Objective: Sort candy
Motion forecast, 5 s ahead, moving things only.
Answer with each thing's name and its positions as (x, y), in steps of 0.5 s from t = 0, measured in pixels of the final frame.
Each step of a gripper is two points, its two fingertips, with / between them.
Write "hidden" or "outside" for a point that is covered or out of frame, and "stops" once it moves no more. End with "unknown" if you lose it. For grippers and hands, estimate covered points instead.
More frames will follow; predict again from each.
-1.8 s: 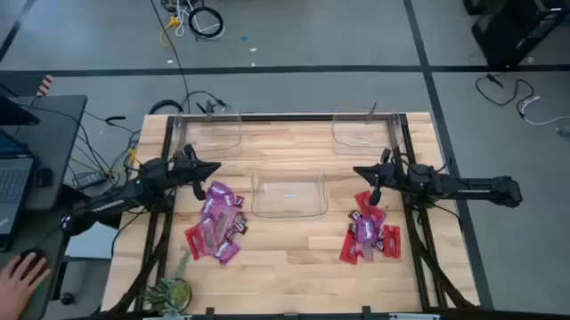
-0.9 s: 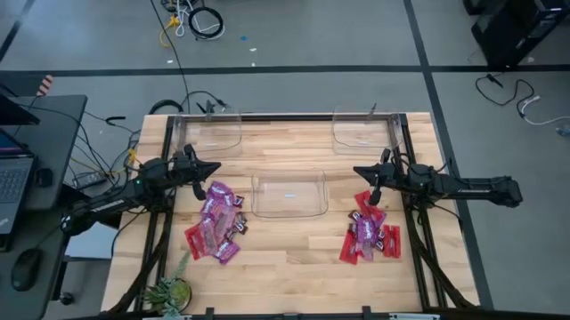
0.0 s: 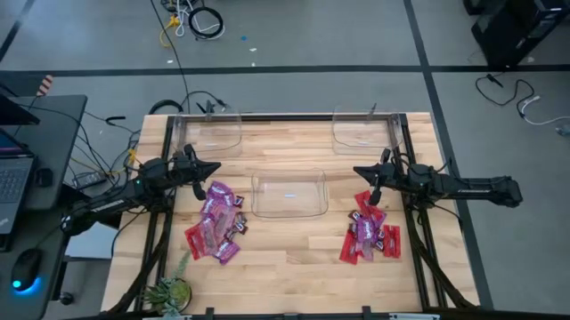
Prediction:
robot's right gripper: (353, 169)/(353, 169) (353, 169)/(353, 169) (353, 169)/(353, 169) (355, 168)/(355, 168) (350, 188)/(351, 185) (351, 212)/(355, 207) (354, 221)/(360, 213) (352, 219)/(354, 215) (344, 164)/(346, 162) (357, 128)/(360, 127) (362, 133)/(367, 131)

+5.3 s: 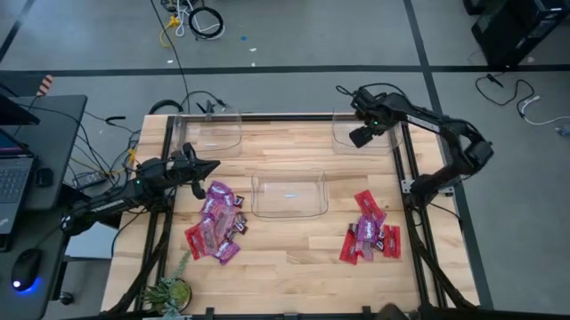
small brown wrapped chocolate: (354, 228) hidden hidden hidden hidden hidden hidden hidden hidden (349, 137) (349, 137)
robot's right gripper: (365, 138)/(375, 132) (352, 185)/(355, 179) (349, 231)/(354, 220) (351, 238)/(354, 228) (347, 218)/(348, 216) (345, 131)/(347, 129) (351, 130)/(354, 128) (348, 134)/(356, 127) (359, 175)/(359, 174) (372, 242)/(375, 235) (379, 255)/(383, 245)

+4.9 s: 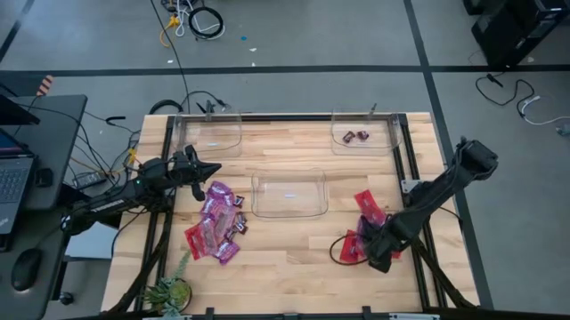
robot's right gripper: (380, 255)/(384, 244) (376, 253)/(377, 248) (363, 243)/(363, 243) (350, 144)/(350, 144) (357, 139)/(359, 138) (360, 143)/(367, 137) (353, 166)/(356, 161) (347, 195)/(350, 189) (360, 221)/(366, 211) (374, 241)/(379, 230) (380, 243)/(383, 235)

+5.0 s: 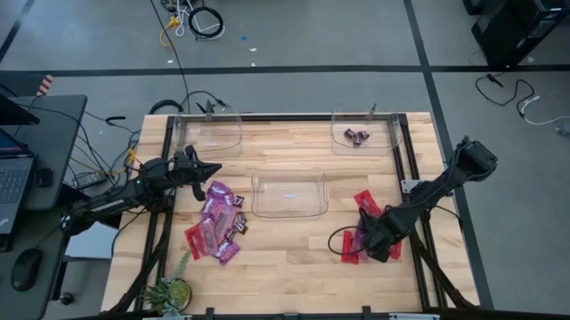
small brown wrapped chocolate: (239, 201) (239, 201) (239, 201) (239, 201) (239, 201) (239, 201) (240, 201) (240, 201) (250, 185) (278, 152) (295, 133)
robot's left gripper: (222, 166)/(222, 167) (221, 166)/(222, 166) (222, 167)/(222, 167) (227, 183)/(227, 184) (234, 194)/(234, 200) (237, 195)/(240, 204) (242, 197)/(245, 205) (243, 200)/(244, 202) (250, 185)/(250, 187) (277, 148)/(277, 150) (305, 127)/(306, 130)
robot's right gripper: (380, 243)/(383, 235) (367, 226)/(369, 222) (350, 139)/(352, 137) (352, 129)/(356, 126) (354, 122)/(364, 114) (356, 118)/(366, 109) (356, 117)/(366, 109) (356, 117)/(365, 109) (353, 113)/(363, 104) (328, 123)/(336, 111) (349, 127)/(354, 122)

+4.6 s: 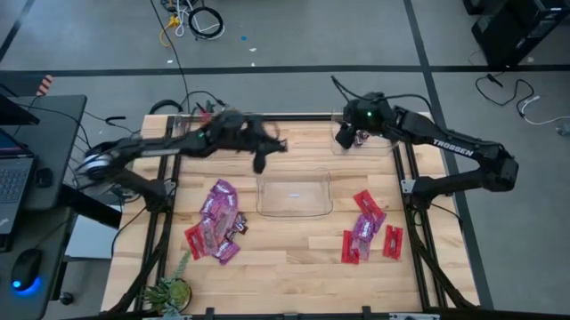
small brown wrapped chocolate: (284, 145) (298, 131) (312, 116) (321, 110) (323, 117) (324, 123) (327, 123) (342, 108) hidden hidden hidden
robot's left gripper: (286, 142)/(287, 144) (309, 125)/(309, 127) (320, 117)/(320, 119) (320, 108)/(320, 109) (323, 117)/(323, 118) (325, 126)/(324, 128) (323, 120)/(319, 127) (309, 96)/(307, 104) (305, 108)/(305, 118) (285, 131)/(285, 138) (257, 160)/(257, 166)
robot's right gripper: (336, 121)/(345, 110) (348, 129)/(351, 126) (326, 132)/(330, 126) (318, 127)/(328, 114) (317, 124)/(328, 109) (316, 127)/(323, 117) (318, 124)/(323, 118) (340, 111)/(345, 107) (352, 124)/(356, 121) (350, 126)/(354, 123) (349, 135)/(359, 128)

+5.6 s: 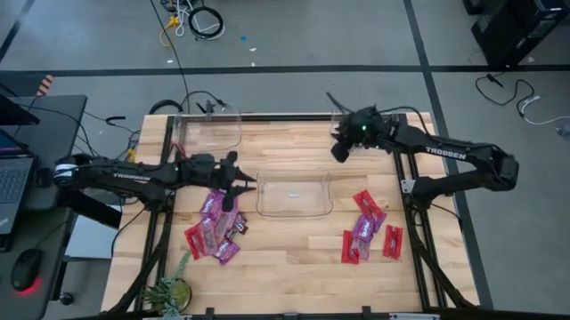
small brown wrapped chocolate: (241, 218) (241, 218) (241, 218) (241, 218) hidden hidden hidden (273, 183) (295, 163) stops
robot's left gripper: (257, 182)/(256, 189) (252, 193)/(252, 199) (245, 208)/(244, 217) (243, 210)/(242, 223) (244, 210)/(242, 223) (240, 214)/(240, 216) (248, 207)/(248, 208) (275, 175)/(275, 176) (290, 162)/(290, 163) (294, 164)/(294, 165) (295, 164)/(294, 165)
robot's right gripper: (331, 135)/(334, 131) (315, 156)/(315, 154) (314, 159)/(314, 156) (313, 159)/(314, 157) (313, 159)/(314, 157) (313, 158)/(314, 156) (313, 153)/(314, 151) (317, 153)/(318, 149) (302, 163)/(304, 156) (299, 168)/(300, 161) (299, 165)/(299, 165)

